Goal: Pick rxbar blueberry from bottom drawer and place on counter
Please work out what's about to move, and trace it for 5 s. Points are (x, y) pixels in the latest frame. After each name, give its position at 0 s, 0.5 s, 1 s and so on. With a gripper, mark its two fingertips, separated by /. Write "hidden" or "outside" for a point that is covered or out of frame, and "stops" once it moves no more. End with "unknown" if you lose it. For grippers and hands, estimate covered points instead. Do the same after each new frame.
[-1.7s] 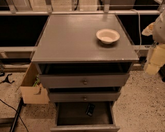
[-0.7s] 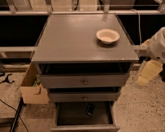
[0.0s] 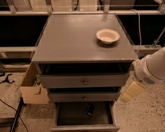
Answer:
robot gripper: (122, 101)/(132, 64) (122, 102)/(131, 65) (117, 105)/(128, 73) (110, 110)/(123, 84) (105, 115)/(118, 91) (102, 118)/(115, 95) (99, 119)/(113, 97) (94, 119)/(107, 101) (90, 120)/(103, 104) (88, 121)/(101, 106) (87, 122)/(100, 106)

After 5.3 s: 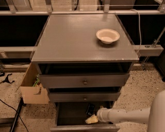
robot gripper: (86, 122)/(100, 107) (84, 123)/(98, 108) (83, 125)/(96, 109) (82, 123)/(97, 109) (82, 121)/(97, 110) (81, 121)/(97, 110) (80, 121)/(97, 111) (78, 120)/(96, 111) (78, 119)/(95, 111) (78, 118)/(96, 111) (78, 117)/(96, 110)

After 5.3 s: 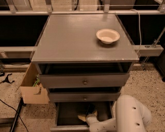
robot gripper: (78, 116)/(96, 110) (80, 115)/(98, 109) (80, 114)/(98, 109) (81, 114)/(98, 109) (81, 114)/(99, 109) (82, 113)/(98, 109) (82, 112)/(98, 109) (84, 111)/(95, 108) (85, 110)/(93, 108) (85, 110)/(93, 108) (85, 111)/(92, 107)

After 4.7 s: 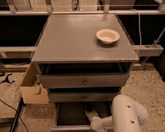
dark blue snack bar: (89, 110) (89, 110) (89, 110) (89, 111) (89, 111) (88, 111) (87, 112) (86, 113) (86, 113) (87, 113) (89, 113)
robot gripper: (85, 110)/(93, 108) (85, 111)/(92, 107) (85, 112)/(91, 107) (85, 113)/(90, 107) (85, 114)/(89, 108) (85, 114)/(89, 108) (84, 115)/(88, 109) (83, 116)/(87, 110) (84, 116)/(87, 110) (84, 117)/(87, 110) (87, 116)/(90, 110)

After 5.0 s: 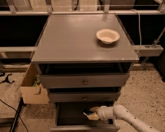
dark blue snack bar: (89, 113) (92, 110) (92, 106) (92, 106) (92, 104) (93, 96) (93, 94) (94, 84) (96, 70) (96, 55) (93, 45)
robot gripper: (87, 116)/(90, 110) (89, 114)/(92, 107) (90, 110)/(93, 102) (90, 109)/(93, 101) (90, 108)/(93, 99) (91, 101)/(94, 92) (92, 98)/(94, 89) (93, 89)/(94, 79) (94, 75)/(96, 64) (94, 59)/(96, 49) (91, 48)/(93, 39)

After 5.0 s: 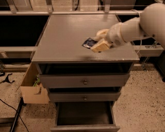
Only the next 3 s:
dark blue snack bar: (93, 45) (85, 45) (81, 46) (80, 48) (80, 48) (80, 48) (78, 47)
robot gripper: (91, 48)/(93, 39) (83, 47)/(86, 39) (79, 49)/(82, 41) (78, 50)/(81, 43) (78, 50)/(81, 43) (77, 50)/(80, 42) (75, 48)/(79, 40)

